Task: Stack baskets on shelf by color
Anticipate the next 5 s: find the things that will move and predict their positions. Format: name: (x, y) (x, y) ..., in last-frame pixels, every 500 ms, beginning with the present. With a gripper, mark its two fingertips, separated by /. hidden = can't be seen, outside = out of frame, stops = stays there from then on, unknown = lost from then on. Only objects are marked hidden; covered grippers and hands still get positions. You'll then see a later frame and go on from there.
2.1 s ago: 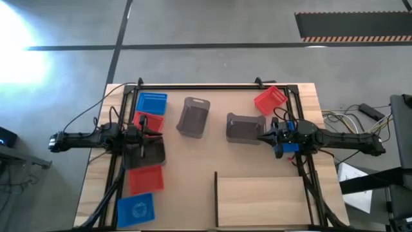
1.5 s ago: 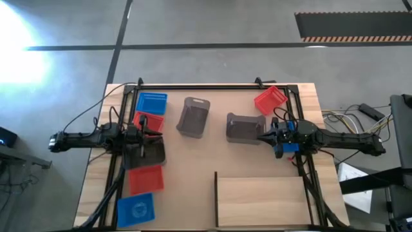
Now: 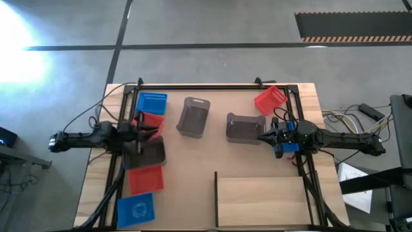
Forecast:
gray translucent basket: (144, 152) (144, 152) (144, 152) (144, 152) (144, 152) (147, 150) (153, 148) (160, 150) (167, 152) (173, 152) (180, 152)
red perforated basket: (147, 124) (147, 124) (147, 124) (147, 124) (147, 124) (148, 123) (150, 120) (151, 119) stops
robot's left gripper: (160, 129)/(160, 130) (167, 117)/(167, 118) (173, 114)/(174, 115) (164, 134)/(170, 137) (159, 144)/(168, 147) (163, 149)/(167, 150) (179, 158)/(179, 158) (185, 159)/(185, 159) (182, 161)/(186, 165) (184, 162)/(189, 165) (194, 168)/(194, 168)

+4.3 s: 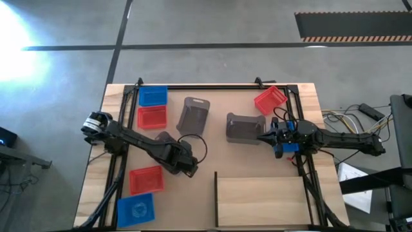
gray translucent basket: (170, 152) (177, 152) (189, 149) (225, 146) (246, 178) (240, 198) (237, 196) (234, 196) stops
robot's left gripper: (181, 159)/(188, 164) (189, 165)/(189, 165) (198, 166)/(198, 166) (240, 170)/(240, 170) (251, 205)/(251, 205) (245, 220)/(245, 220) (241, 219)/(241, 219) (240, 219)/(241, 223) (241, 217)/(244, 226) (239, 209)/(240, 217) (236, 214)/(236, 214)

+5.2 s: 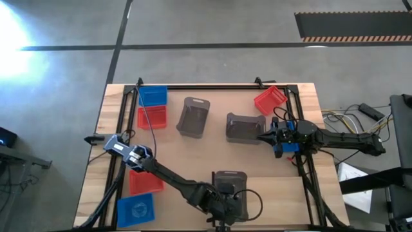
blue perforated basket: (285, 137) (285, 137) (285, 137) (285, 137) (285, 137) (285, 137) (285, 137) (285, 137) (285, 137) (285, 138) (286, 154)
robot's left gripper: (236, 215)/(236, 215) (241, 220)/(241, 221) (239, 221)/(239, 222) (245, 220)/(245, 220) (226, 171)/(226, 171) (190, 147)/(190, 147) (189, 141)/(189, 141) (194, 137)/(194, 137) (200, 143)/(200, 143) stops
robot's right gripper: (256, 137)/(256, 137) (256, 137)/(256, 137) (256, 137)/(256, 137) (256, 137)/(256, 137) (256, 137)/(256, 137) (258, 133)/(258, 133) (263, 136)/(263, 136) (274, 153)/(275, 150) (277, 153)/(278, 148) (279, 154)/(279, 151) (272, 164)/(272, 164)

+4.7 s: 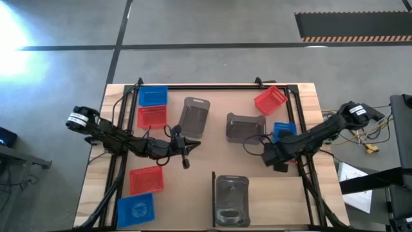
blue perforated basket: (285, 138) (287, 165) (292, 189) (297, 200) (299, 203) stops
red perforated basket: (270, 101) (270, 101) (270, 101) (270, 101) (270, 101) (270, 101) (270, 101) (270, 101) (269, 100) (266, 104) (265, 133)
robot's right gripper: (277, 154)/(277, 154) (273, 178)/(273, 178) (285, 216)/(285, 215) (290, 224)/(290, 224) (295, 231)/(295, 224) (272, 199)/(273, 194) (260, 121)/(262, 118) (260, 104)/(265, 100) (252, 103)/(255, 99) (254, 101)/(254, 101) (256, 151)/(256, 151)

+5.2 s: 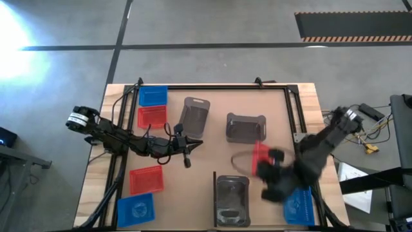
gray translucent basket: (193, 117) (193, 117) (193, 117) (193, 117) (193, 117) (193, 117) (194, 117) (202, 115) (199, 119) (196, 124) (194, 126)
red perforated basket: (265, 160) (265, 198) stops
robot's left gripper: (202, 141)/(202, 142) (202, 142)/(202, 142) (202, 144)/(202, 144) (204, 150)/(204, 150) (190, 142)/(190, 143) (201, 112)/(207, 119) (205, 114)/(212, 119) (210, 123)/(210, 124) (187, 136)/(187, 137) (202, 130)/(203, 132) (210, 124)/(214, 131)
robot's right gripper: (258, 180)/(258, 180) (257, 220)/(257, 220) (258, 220)/(258, 220) (260, 225)/(260, 217) outside outside stops

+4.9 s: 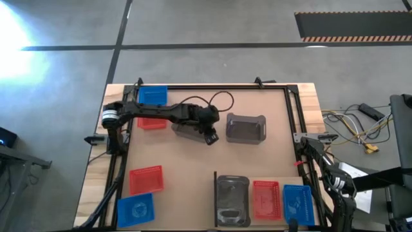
gray translucent basket: (194, 128) (197, 121) (201, 125) (211, 134) (233, 171) (239, 196) (238, 200) (238, 199) (238, 200) (237, 199) (234, 198)
robot's left gripper: (211, 126)/(214, 132) (209, 126)/(212, 132) (204, 146)/(204, 146) (209, 151)/(209, 151) (224, 190)/(224, 190) (229, 217)/(229, 217) (229, 220)/(229, 220) (230, 217)/(230, 218) (233, 218)/(231, 228) (215, 194)/(215, 204) (208, 198)/(209, 207)
robot's right gripper: outside outside outside outside outside outside outside (259, 230)/(259, 227) (261, 224)/(261, 223) (258, 200)/(258, 199) (254, 190)/(254, 189)

